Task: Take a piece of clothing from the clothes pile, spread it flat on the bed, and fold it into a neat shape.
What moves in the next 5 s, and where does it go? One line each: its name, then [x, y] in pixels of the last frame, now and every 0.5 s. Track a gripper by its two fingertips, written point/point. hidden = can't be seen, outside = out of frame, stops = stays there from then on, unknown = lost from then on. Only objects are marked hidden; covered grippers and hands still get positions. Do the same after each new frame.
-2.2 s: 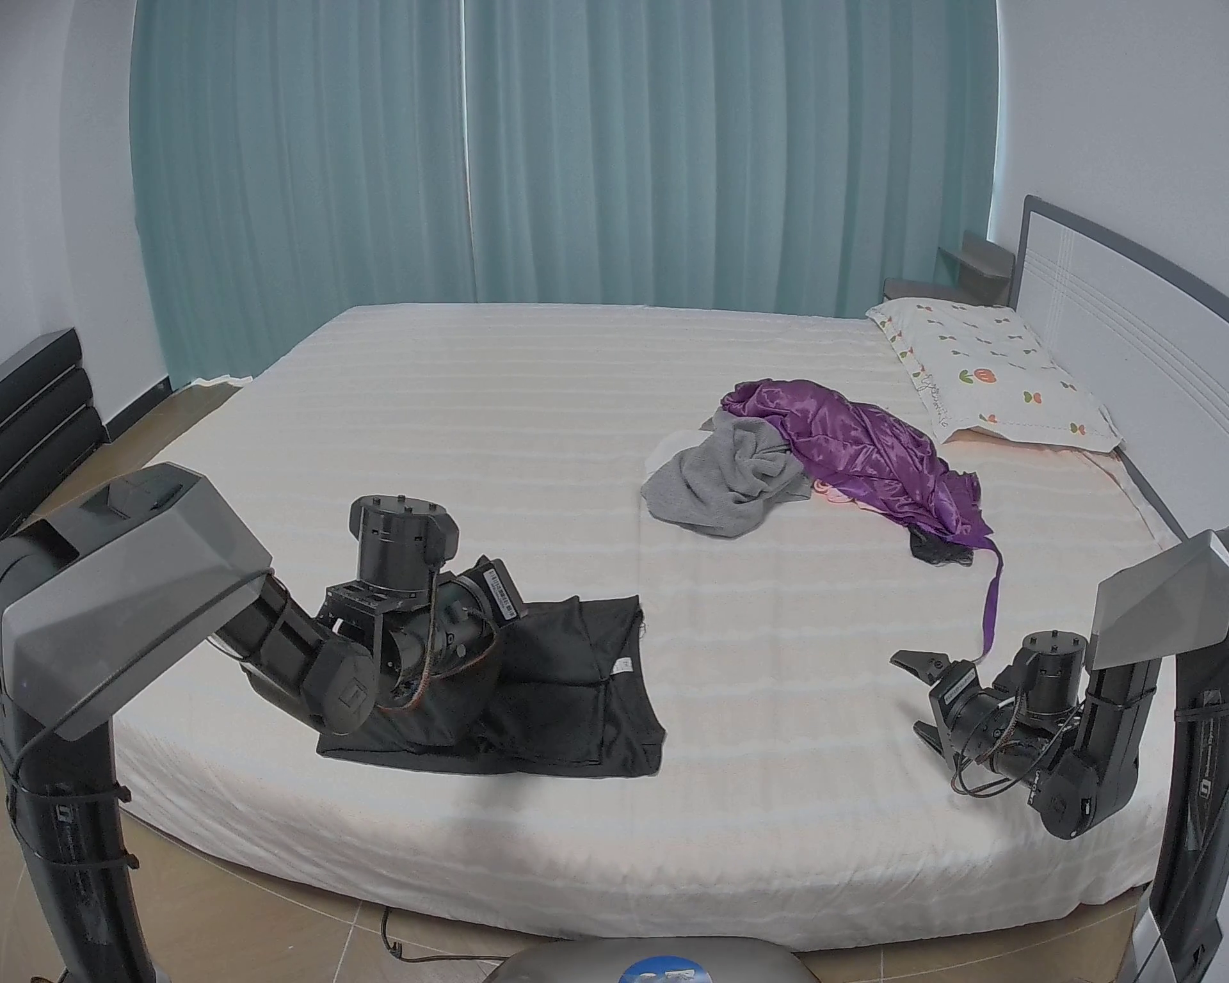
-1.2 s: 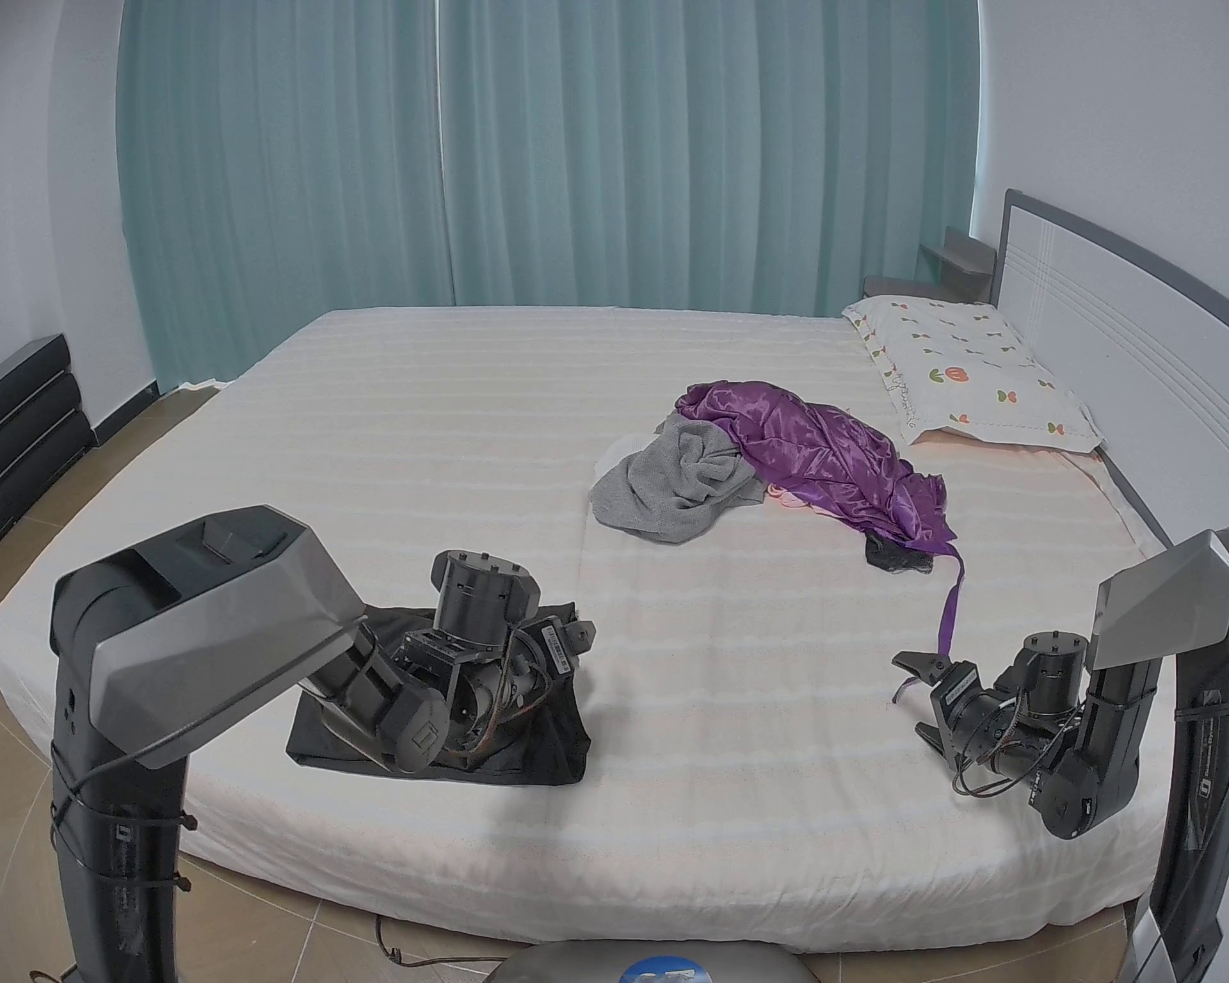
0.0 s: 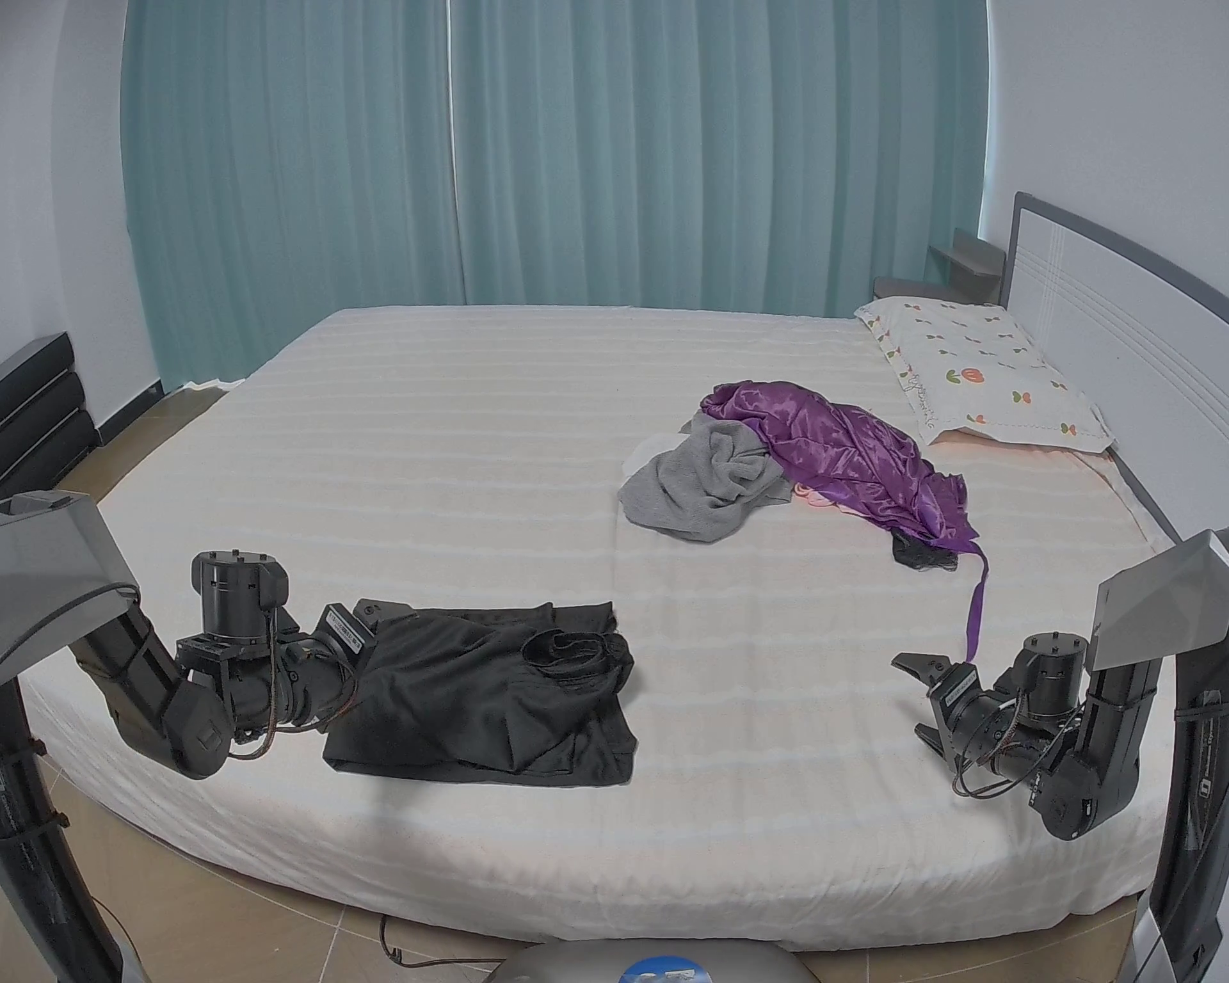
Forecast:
black trousers: [486, 695] [572, 699] [661, 698] [718, 705] stops
robot's left gripper: [370, 684]/[410, 612] [386, 718]/[418, 640] [387, 723]/[420, 646] stops
robot's right gripper: [898, 662]/[920, 727] [883, 661]/[911, 724] [803, 682]/[865, 726] [749, 680]/[834, 700] [796, 705]/[881, 710] [874, 727]/[956, 738] [842, 643]/[910, 686] [798, 581]/[857, 625] [805, 590]/[865, 628] [849, 601]/[852, 603] [858, 590]/[873, 601]

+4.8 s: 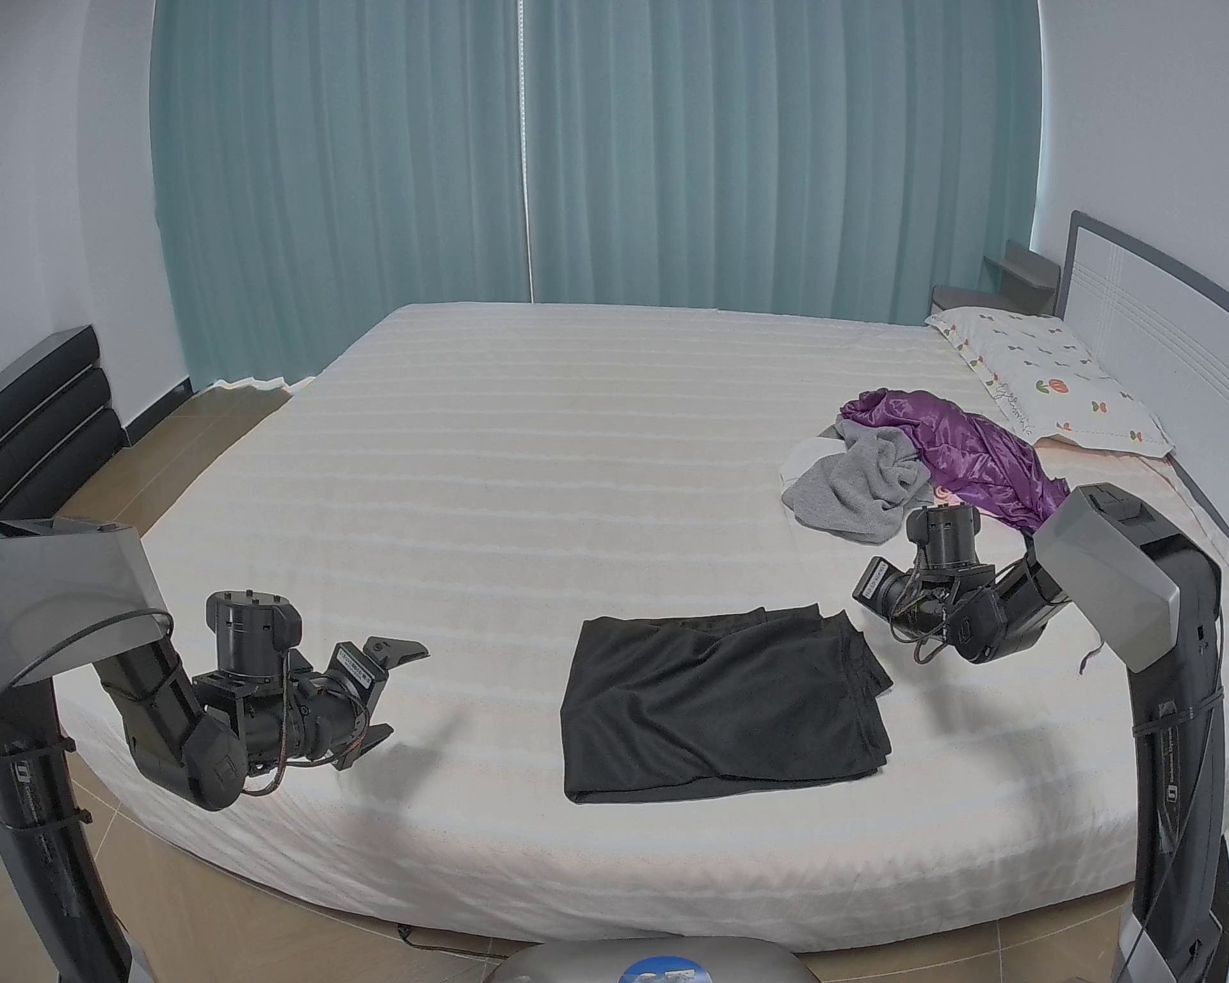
robot's right gripper: [866, 595]/[869, 597] [820, 576]/[876, 617] [849, 610]/[853, 612] [868, 600]/[872, 603] [847, 608]/[898, 652] [863, 705]/[912, 737] [894, 745]/[897, 747] [907, 755]/[911, 757] [852, 733]/[905, 755] [891, 757]/[894, 758] [903, 756]/[906, 757]

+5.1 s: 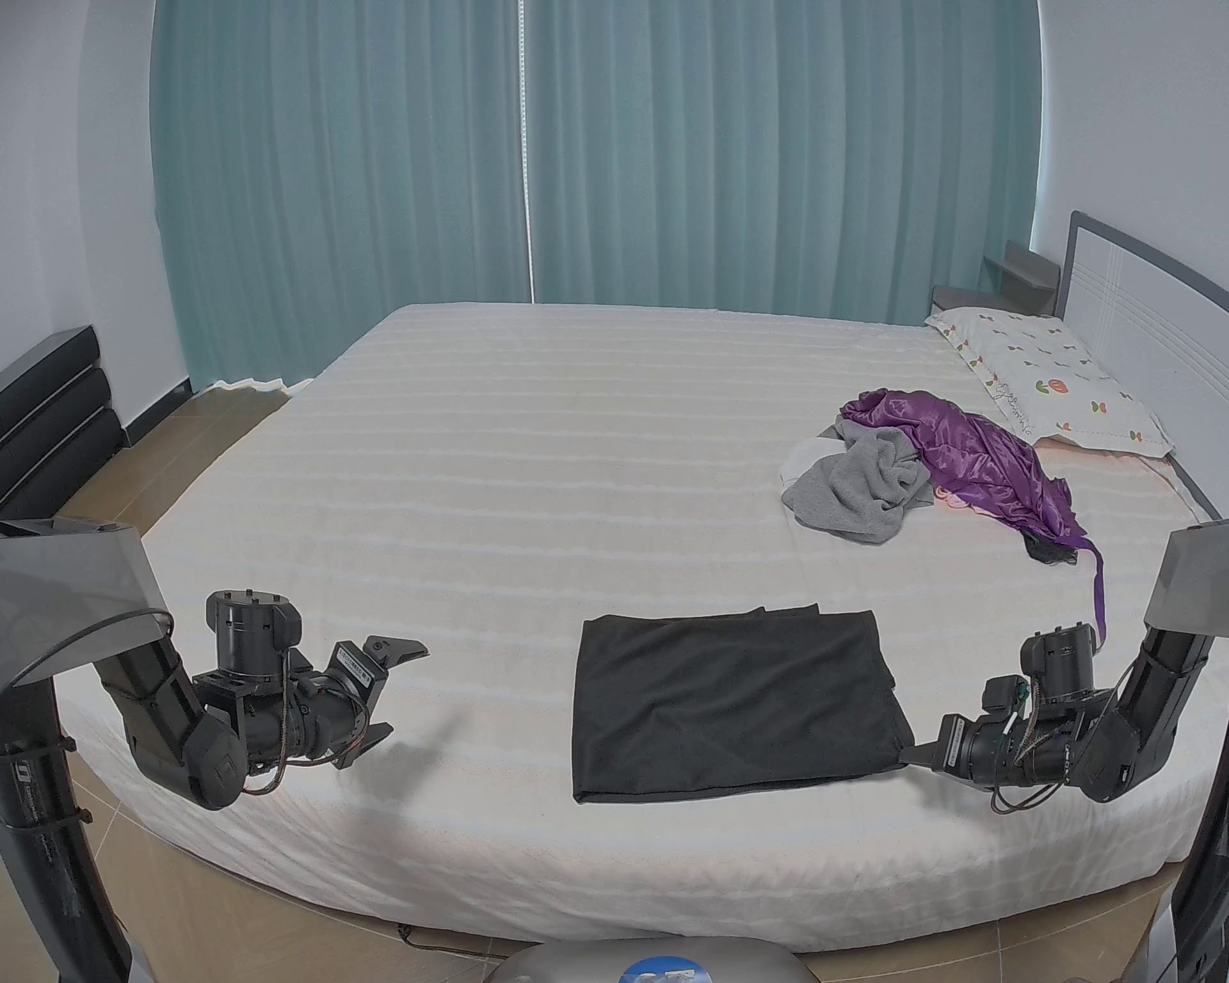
robot's right gripper: [904, 756]/[907, 758] [889, 742]/[939, 761] [865, 623]/[915, 660] [844, 604]/[883, 634] [863, 612]/[865, 614] [876, 606]/[878, 609] [859, 590]/[900, 632] [861, 680]/[908, 718] [897, 739]/[908, 745] [917, 757]/[920, 758] [902, 722]/[950, 756]

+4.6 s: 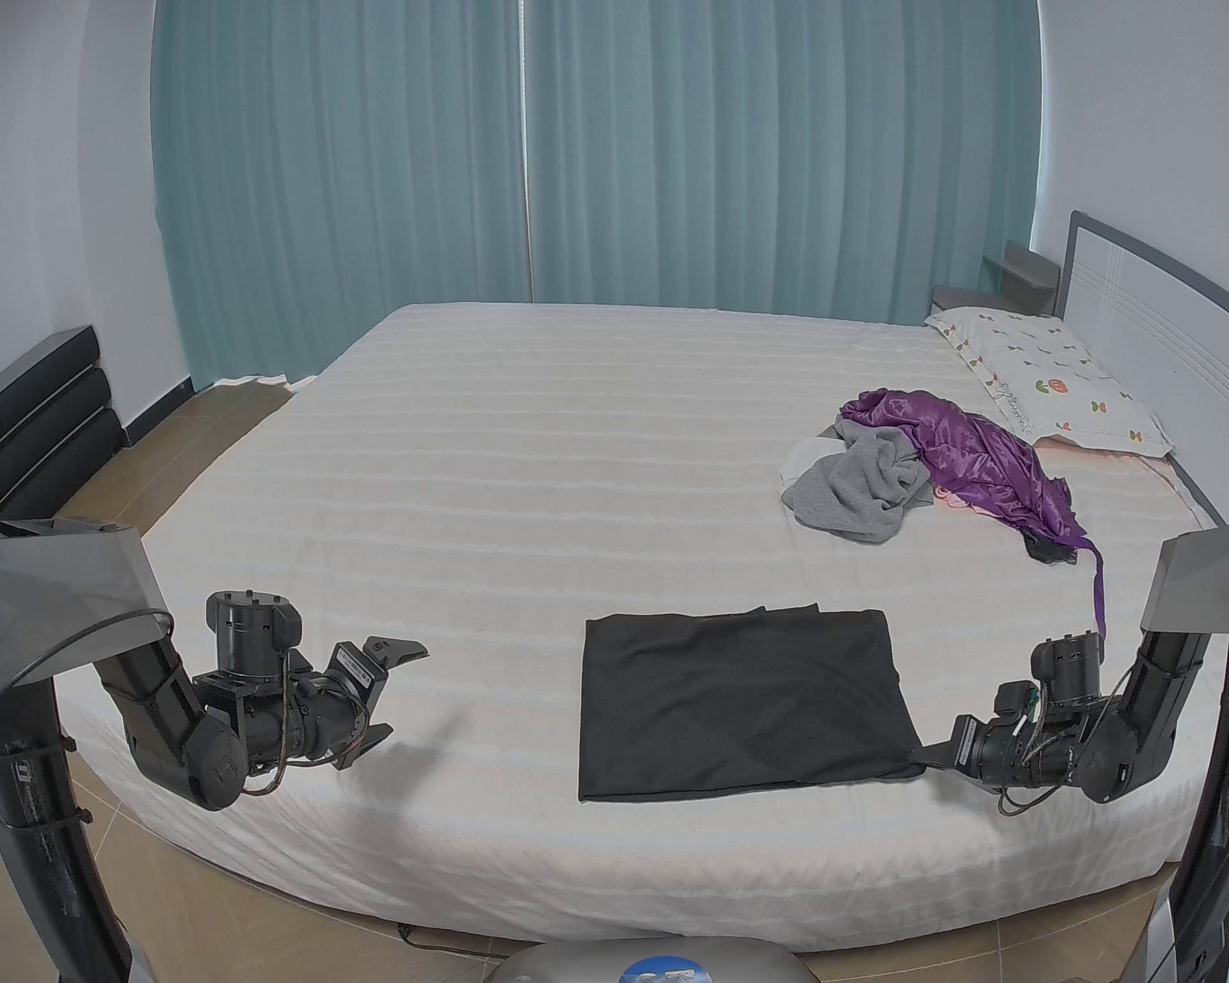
black trousers: [743, 703] [743, 703] [743, 703] [739, 703] [670, 705] [657, 715] stops
robot's left gripper: [390, 724]/[423, 649] [389, 723]/[422, 649] [389, 722]/[422, 647] [393, 725]/[426, 650] [393, 726]/[427, 651] [411, 697]/[452, 627] [471, 645]/[525, 591] [485, 649]/[545, 603] [502, 622]/[506, 619] stops
robot's right gripper: [916, 756]/[922, 759] [907, 709]/[954, 745] [934, 671]/[959, 729] [933, 686]/[954, 749] [932, 689]/[952, 752] [928, 691]/[950, 754] [926, 694]/[948, 756] [925, 696]/[948, 757] [886, 677]/[920, 730] [804, 612]/[846, 662] [768, 601]/[813, 642]

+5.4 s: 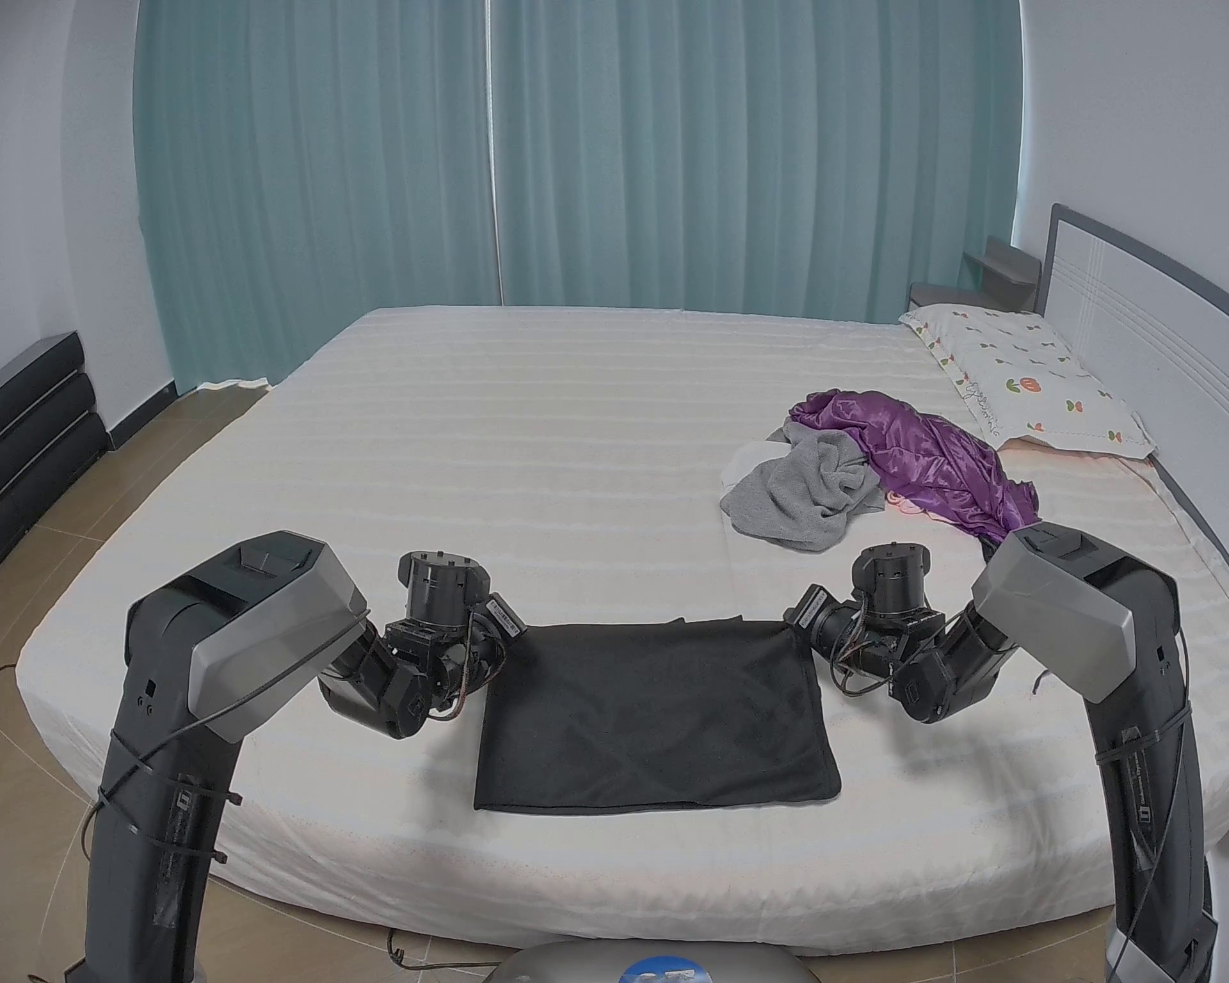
robot's left gripper: [495, 625]/[498, 622] [493, 624]/[497, 621] [493, 624]/[497, 621] [478, 637]/[511, 607] [466, 660]/[518, 605] [462, 710]/[525, 667] [469, 710]/[536, 674] [488, 715]/[557, 683] [518, 698]/[523, 696] [516, 695]/[521, 693] [510, 689]/[515, 687]
robot's right gripper: [790, 615]/[792, 618] [795, 613]/[798, 616] [798, 610]/[801, 613] [781, 591]/[819, 626] [835, 610]/[879, 662] [915, 617]/[931, 685] [913, 642]/[929, 709] stops

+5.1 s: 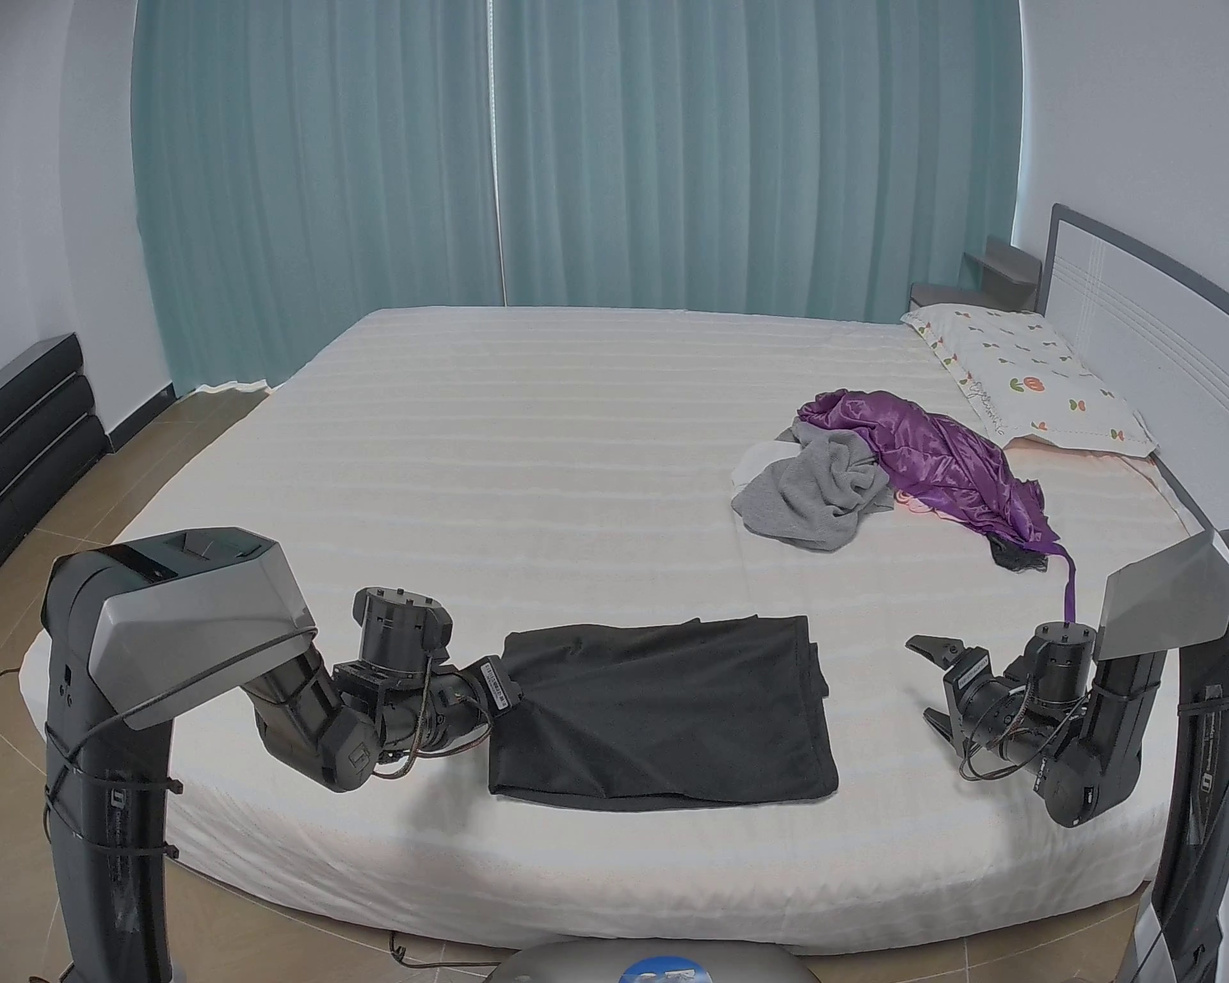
robot's left gripper: [509, 689]/[514, 686] [505, 686]/[510, 683] [502, 686]/[507, 683] [495, 695]/[500, 692] [495, 701]/[506, 696] [454, 695]/[519, 649] [389, 610]/[447, 547] [251, 532]/[312, 457] [46, 537]/[99, 473] outside outside
robot's right gripper: [911, 645]/[927, 712] [911, 645]/[927, 712] [912, 645]/[928, 712] [912, 644]/[928, 712] [912, 644]/[928, 712] [913, 644]/[929, 712] [930, 622]/[946, 691] [1037, 509]/[1063, 564] [1151, 586]/[1182, 607] [1186, 760]/outside outside

